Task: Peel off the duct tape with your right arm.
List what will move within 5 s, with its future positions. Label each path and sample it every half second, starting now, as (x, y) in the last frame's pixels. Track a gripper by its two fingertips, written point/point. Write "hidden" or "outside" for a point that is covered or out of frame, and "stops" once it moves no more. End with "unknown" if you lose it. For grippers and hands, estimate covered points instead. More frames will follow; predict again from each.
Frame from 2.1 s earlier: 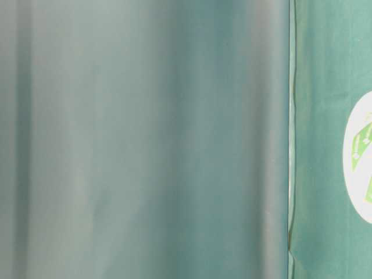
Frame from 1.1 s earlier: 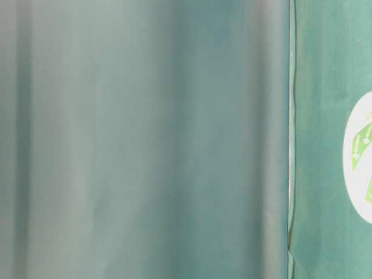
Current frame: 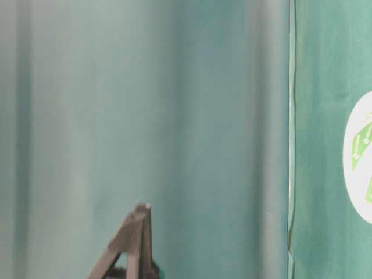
white duct tape roll: (365, 157) (365, 157) (365, 157) (365, 157) (365, 157) (365, 157) (365, 157) (365, 158) (367, 170) (323, 159) (256, 134)
left gripper: (148, 206)/(141, 205) (165, 156)/(158, 154) (189, 151)/(180, 144) (244, 164)/(229, 148) (314, 167)/(291, 153) (371, 172)/(355, 157) (371, 183)/(371, 160) (371, 177)/(371, 159) (371, 180)/(371, 169) (338, 168)/(332, 160) (284, 139)/(270, 135)

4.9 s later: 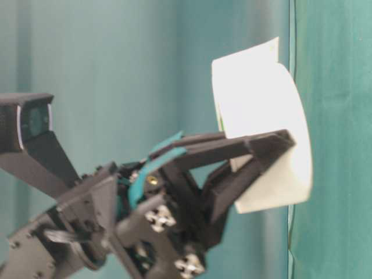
white duct tape roll: (263, 135) (224, 128) (209, 121) (209, 121) (209, 121) (209, 121) (209, 119) (208, 116) (207, 114) stops
left gripper: (293, 141)/(278, 137) (247, 131)/(235, 128) (231, 119)/(222, 117) (232, 119)/(222, 117) (232, 119)/(223, 117) (232, 119)/(223, 117) (232, 117)/(222, 115) (231, 115)/(222, 114) (230, 113)/(221, 111) stops
right gripper: outside outside outside outside (197, 47)/(176, 52) (194, 55)/(177, 55) (190, 52)/(181, 50) (186, 48)/(183, 47) (185, 46)/(182, 45) stops

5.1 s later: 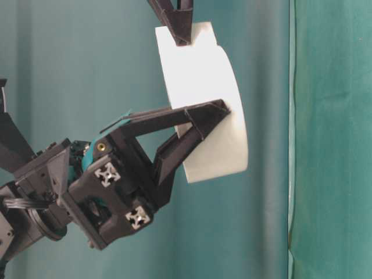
white duct tape roll: (205, 113) (214, 118) (242, 131) (246, 136) (247, 143) (241, 153) (225, 166) (239, 171) (261, 181) (274, 188) (272, 182)
left gripper: (230, 110)/(220, 109) (239, 119)/(227, 116) (277, 148)/(254, 138) (287, 168)/(259, 153) (298, 198)/(269, 176) (305, 232)/(274, 204) (304, 264)/(270, 232) (314, 267)/(280, 234) (328, 271)/(294, 237) (333, 274)/(301, 240) (322, 255)/(293, 226)
right gripper: (184, 45)/(181, 44) (191, 46)/(188, 44) (195, 47)/(192, 45) (194, 47)/(191, 45) (193, 47)/(190, 46) (192, 48)/(189, 46) (192, 48)/(189, 47) (194, 48)/(191, 46) (200, 46)/(197, 45) (206, 45)/(210, 40) (210, 39)/(219, 31)

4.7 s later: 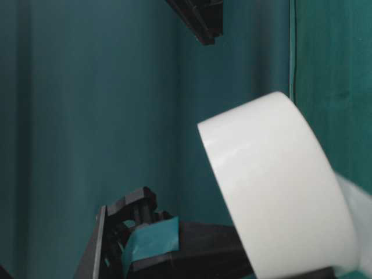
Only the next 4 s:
white duct tape roll: (279, 191) (267, 176) (254, 160) (242, 145) (263, 145) (285, 145) (306, 145) (334, 157) (361, 170)
left gripper: (334, 276)/(302, 241) (313, 239)/(286, 214) (291, 203)/(269, 187) (270, 167)/(253, 160) (296, 173)/(276, 164) (323, 179)/(300, 168) (349, 185)/(323, 172) (361, 197)/(346, 180) (371, 209)/(370, 189)
right gripper: (209, 44)/(218, 37) (211, 35)/(220, 26) (213, 26)/(223, 15) (215, 17)/(225, 4) (216, 17)/(226, 3) (217, 16)/(226, 3) (217, 16)/(227, 2) (219, 15)/(225, 2) (220, 13)/(223, 2)

